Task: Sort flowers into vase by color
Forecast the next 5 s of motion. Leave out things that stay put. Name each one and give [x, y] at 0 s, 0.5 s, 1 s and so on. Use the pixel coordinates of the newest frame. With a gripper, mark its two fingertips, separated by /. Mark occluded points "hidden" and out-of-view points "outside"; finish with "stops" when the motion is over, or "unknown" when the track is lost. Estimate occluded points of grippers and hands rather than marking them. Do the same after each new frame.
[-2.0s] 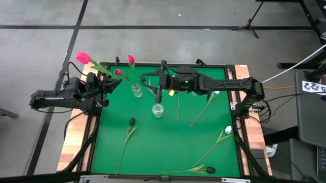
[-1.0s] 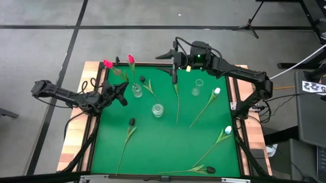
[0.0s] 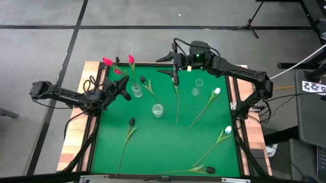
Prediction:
pink tulip: [120, 72] [122, 74] [124, 75] [126, 76] [130, 79] [132, 80] [132, 78] stops
robot's left gripper: [129, 77]/[129, 77] [129, 77]/[129, 77] [130, 79]/[130, 79] [133, 81]/[133, 81] [136, 85]/[136, 85] [137, 87]/[138, 87] [136, 85]/[140, 89] [132, 80]/[137, 85] [125, 78]/[131, 82] [121, 77]/[127, 81] [121, 77]/[126, 81]
robot's right gripper: [157, 70]/[156, 61] [157, 71]/[156, 62] [157, 71]/[156, 62] [157, 71]/[156, 62] [157, 71]/[156, 62] [157, 72]/[156, 63] [158, 74]/[157, 66] [158, 75]/[157, 66] [165, 74]/[166, 67] [157, 88]/[158, 81] [154, 90]/[155, 84]

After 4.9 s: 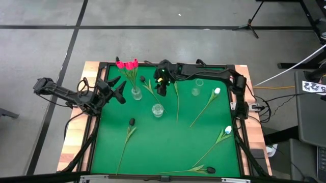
black tulip: [151, 91] [151, 91] [151, 91] [151, 91] [151, 91] [151, 92] [150, 93] [151, 92] [152, 76] [155, 58] [158, 52]
white tulip: [177, 95] [177, 95] [177, 95] [177, 95] [177, 95] [177, 95] [177, 95] [177, 95] [179, 92] [184, 91] [185, 91]
robot's left gripper: [121, 77]/[126, 81] [122, 78]/[127, 82] [123, 80]/[128, 84] [123, 80]/[128, 84] [123, 80]/[128, 84] [123, 80]/[128, 84] [123, 80]/[128, 84] [123, 80]/[128, 84] [123, 80]/[128, 84] [124, 81]/[129, 85] [125, 82]/[129, 87]
robot's right gripper: [154, 89]/[155, 84] [156, 92]/[157, 86] [154, 95]/[155, 90] [154, 95]/[154, 89] [153, 96]/[153, 91] [155, 96]/[155, 94] [155, 95]/[155, 94] [154, 93]/[154, 93] [154, 79]/[154, 79] [160, 61]/[160, 61] [163, 56]/[163, 56]

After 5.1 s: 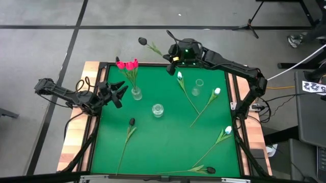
black tulip: [158, 52] [149, 61] [145, 75] [146, 83] [148, 86] [148, 87] [148, 87] [151, 85] [155, 88] [158, 91] [160, 93]
robot's left gripper: [125, 82]/[128, 86] [127, 85]/[127, 91] [138, 82]/[140, 90] [145, 85]/[146, 93] [156, 87]/[157, 95] [155, 90]/[156, 93] [156, 92]/[156, 92] [154, 93]/[154, 93] [158, 94]/[158, 94] [160, 100]/[160, 100] [161, 102]/[161, 102]
robot's right gripper: [164, 56]/[164, 56] [154, 68]/[154, 68] [148, 77]/[148, 77] [150, 87]/[150, 87] [150, 89]/[150, 89] [152, 90]/[152, 90] [156, 89]/[155, 85] [188, 80]/[185, 71] stops

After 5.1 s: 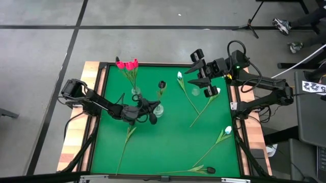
black tulip: [160, 94] [158, 91] [154, 94] [149, 97] [144, 100] [145, 99] [146, 98] stops
black tulip: [127, 140] [127, 140] [127, 140] [127, 140] [127, 140] [127, 140] [127, 140] [127, 140] [127, 140] [128, 136] [133, 117]
robot's left gripper: [160, 102]/[160, 102] [159, 100]/[159, 100] [157, 99]/[157, 100] [156, 101]/[158, 104] [153, 97]/[157, 103] [144, 96]/[148, 102] [136, 103]/[140, 108] [127, 121]/[132, 124] [127, 129]/[133, 131] [130, 131]/[131, 131] [139, 111]/[139, 111]
robot's right gripper: [189, 81]/[186, 73] [188, 81]/[185, 73] [188, 81]/[185, 73] [190, 85]/[187, 77] [191, 87]/[188, 79] [193, 89]/[189, 82] [194, 92]/[190, 84] [194, 94]/[190, 87] [193, 88]/[189, 81] stops

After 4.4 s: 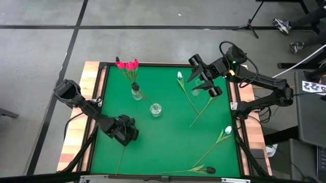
black tulip: [144, 96] [144, 96] [145, 97] [144, 97] [144, 97] [144, 96] [144, 96] [148, 94] [150, 93] stops
black tulip: [127, 140] [132, 121] [137, 101] [148, 93] [152, 90] [151, 91] [148, 93] [150, 96] [152, 98] [153, 100] [150, 99]
robot's left gripper: [129, 130]/[131, 131] [137, 117]/[137, 117] [140, 95]/[140, 95] [149, 88]/[149, 88] [155, 85]/[155, 85] [147, 88]/[147, 88] [148, 89]/[148, 89] [150, 91]/[150, 91] [152, 94]/[152, 94] [153, 97]/[155, 102] [147, 95]/[149, 102]
robot's right gripper: [193, 89]/[188, 82] [193, 89]/[188, 82] [193, 89]/[188, 82] [193, 89]/[188, 82] [194, 90]/[189, 84] [195, 91]/[190, 84] [194, 90]/[189, 83] [192, 87]/[188, 80] [192, 88]/[188, 81] [193, 89]/[189, 82] [199, 99]/[193, 94]

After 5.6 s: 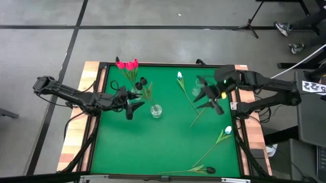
black tulip: [193, 170] [193, 170] [193, 170] [193, 170] [193, 170] [193, 169] [193, 167] [193, 163] [188, 151] [180, 135] [173, 123]
white tulip: [216, 143] [216, 143] [216, 143] [216, 143] [216, 143] [216, 143] [216, 142] [216, 142] [216, 140] hidden [205, 131]
robot's left gripper: [143, 96]/[145, 102] [135, 105]/[136, 111] [130, 111]/[131, 118] [129, 112]/[130, 119] [129, 112]/[130, 119] [129, 112]/[130, 119] [129, 112]/[130, 118] [129, 112]/[130, 118] [132, 114]/[132, 120] [134, 116]/[133, 121] [134, 116]/[132, 121]
robot's right gripper: [196, 109]/[194, 104] [185, 144]/[182, 138] [182, 162]/[180, 156] [186, 167]/[184, 161] [185, 172]/[183, 166] [189, 170]/[188, 165] [194, 171]/[193, 166] [193, 167]/[193, 166] [187, 152]/[187, 151] [180, 134]/[179, 134] [172, 123]/[171, 123]

